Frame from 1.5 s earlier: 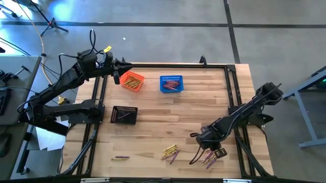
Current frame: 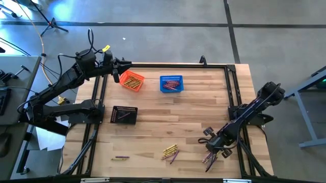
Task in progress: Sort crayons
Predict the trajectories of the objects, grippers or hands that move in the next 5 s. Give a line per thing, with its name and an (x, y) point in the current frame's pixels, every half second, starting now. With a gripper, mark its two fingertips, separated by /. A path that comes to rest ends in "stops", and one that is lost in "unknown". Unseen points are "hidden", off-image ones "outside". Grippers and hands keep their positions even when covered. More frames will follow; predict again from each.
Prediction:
pink crayon: (211, 148) (210, 143) (185, 91) (178, 83) (173, 81) (172, 83) stops
robot's left gripper: (131, 63)/(132, 64) (131, 63)/(132, 64) (131, 63)/(132, 64) (131, 63)/(132, 64) (132, 63)/(132, 65) (132, 63)/(132, 65) (138, 84)/(139, 85) (132, 137)/(132, 138) (119, 162)/(120, 164) (119, 155)/(118, 157) (118, 154)/(117, 155)
robot's right gripper: (213, 145)/(213, 144) (213, 142)/(213, 142) (194, 105)/(194, 105) (176, 81)/(176, 81) (172, 81)/(172, 80) (172, 82)/(174, 79) (180, 80)/(181, 77) (189, 88)/(190, 85) (194, 94)/(194, 90) stops

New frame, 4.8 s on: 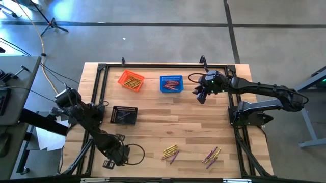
robot's left gripper: (118, 153)/(117, 155) (120, 156)/(119, 158) (122, 156)/(122, 158) (121, 156)/(121, 158) (123, 154)/(123, 156) (122, 159)/(122, 160) (126, 153)/(126, 153) (133, 120)/(133, 120) (124, 112)/(124, 112) (123, 113)/(124, 114) (131, 120)/(133, 122)

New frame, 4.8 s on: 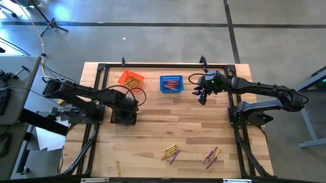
robot's left gripper: (123, 116)/(125, 118) (130, 134)/(133, 135) (118, 170)/(120, 171) (117, 170)/(120, 170) (117, 168)/(120, 169) (116, 167)/(119, 167) (118, 166)/(119, 166) (128, 161)/(128, 161) (152, 124)/(152, 124) (143, 77)/(143, 77) (132, 72)/(132, 73)

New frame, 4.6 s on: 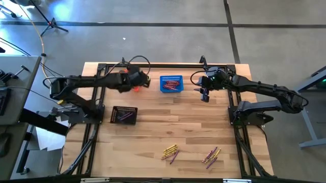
yellow crayon: (170, 152) (170, 152) (170, 152) (170, 152) (170, 152) hidden hidden (170, 152) (172, 154) (173, 162) (175, 163)
yellow crayon: (169, 154) (169, 154) (169, 154) (169, 154) (169, 154) hidden hidden (170, 154) (170, 156) (173, 164) (175, 165)
pink crayon: (169, 156) (169, 156) (169, 156) (169, 156) (169, 156) hidden hidden hidden (171, 159) (174, 165) (175, 168)
purple crayon: (174, 157) (174, 157) (174, 157) (174, 157) (174, 157) (174, 157) (174, 157) (174, 157) (175, 158) (179, 164) (181, 167)
robot's left gripper: (140, 75)/(140, 75) (131, 72)/(132, 73) (147, 90)/(149, 92) (151, 113)/(150, 115) (160, 112)/(161, 115) (169, 136)/(169, 139) (173, 146)/(173, 150) (170, 145)/(170, 148) (168, 147)/(169, 150) (166, 146)/(167, 148) (169, 144)/(169, 144)
robot's right gripper: (195, 89)/(195, 85) (195, 89)/(196, 85) (194, 89)/(196, 85) (195, 89)/(196, 85) (199, 93)/(200, 90) (204, 103)/(205, 99) (204, 107)/(204, 103) stops

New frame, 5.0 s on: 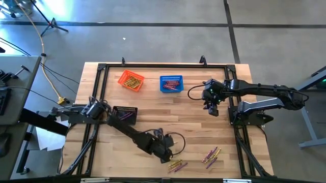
yellow crayon: (171, 145) hidden hidden (132, 82) stops
robot's left gripper: (169, 144)/(169, 144) (161, 108)/(161, 108) (137, 82)/(137, 82) (130, 78)/(130, 78) (133, 81)/(135, 83) (161, 94)/(162, 96) (172, 133)/(173, 135) (174, 151)/(174, 152) (175, 151)/(175, 153) (174, 154)/(175, 155) (171, 156)/(172, 157)
robot's right gripper: (204, 109)/(204, 105) (202, 107)/(202, 103) (200, 103)/(201, 100) stops

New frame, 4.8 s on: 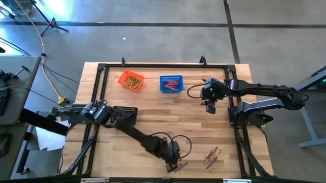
yellow crayon: hidden hidden (176, 157) hidden hidden hidden hidden hidden (132, 83) stops
robot's left gripper: (172, 156)/(173, 158) (170, 154)/(170, 156) (169, 156)/(170, 156) (177, 147)/(177, 147) (166, 114)/(166, 114) (142, 85)/(142, 85) (132, 83)/(133, 83) (131, 80)/(134, 82) (148, 84)/(151, 87) (165, 100)/(167, 103) (165, 114)/(166, 117)
robot's right gripper: (202, 104)/(202, 100) (202, 104)/(202, 100) (202, 104)/(202, 100) (202, 104)/(202, 100) (202, 104)/(202, 100) (202, 104)/(203, 101) (203, 102)/(203, 99) (203, 102)/(203, 98) (206, 92)/(207, 88) (200, 94)/(201, 90) (198, 92)/(200, 89)

